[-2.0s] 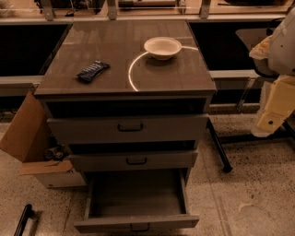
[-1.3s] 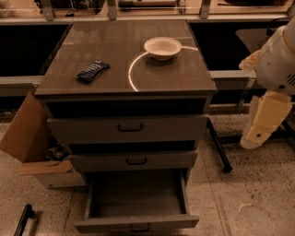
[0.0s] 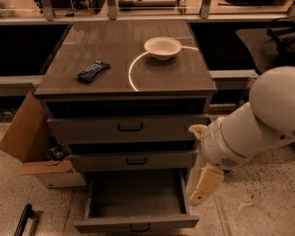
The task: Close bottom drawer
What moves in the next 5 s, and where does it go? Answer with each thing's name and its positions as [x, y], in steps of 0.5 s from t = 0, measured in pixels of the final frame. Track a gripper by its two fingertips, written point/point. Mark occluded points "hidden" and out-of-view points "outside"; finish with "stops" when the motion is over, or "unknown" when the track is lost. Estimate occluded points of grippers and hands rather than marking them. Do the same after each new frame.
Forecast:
robot gripper with yellow fingers: [189, 129]/[193, 203] [163, 157]/[165, 224] [140, 182]/[143, 234] [139, 187]/[144, 234] [143, 191]/[150, 234] [150, 208]/[157, 234] [158, 224]/[164, 234] [162, 234]/[166, 234] [161, 234]/[165, 234] [163, 234]/[167, 234] [165, 234]/[168, 234]

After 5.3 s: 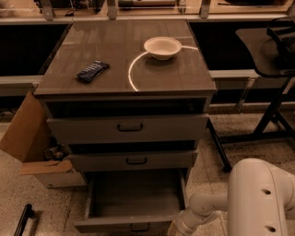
grey drawer with black handle: [137, 202] [137, 198] [137, 193] [136, 190] [136, 190] [136, 190] [136, 189] [136, 186] [136, 183] [136, 180] [136, 177]
robot gripper with yellow fingers: [167, 234]/[169, 234] [166, 230]/[168, 231] [165, 224]/[167, 226] [165, 219]/[167, 222] [164, 216]/[166, 219] [164, 212]/[165, 215] [165, 207]/[166, 211] [165, 202]/[167, 205] [166, 196]/[168, 200] [168, 190]/[169, 194] [170, 185]/[171, 188]

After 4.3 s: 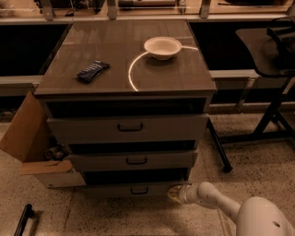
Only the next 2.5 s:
robot gripper with yellow fingers: [167, 192]/[169, 195] [169, 187]/[170, 190] [168, 185]/[169, 187] [166, 184]/[167, 187] [164, 186]/[165, 189] [161, 193]/[162, 197]

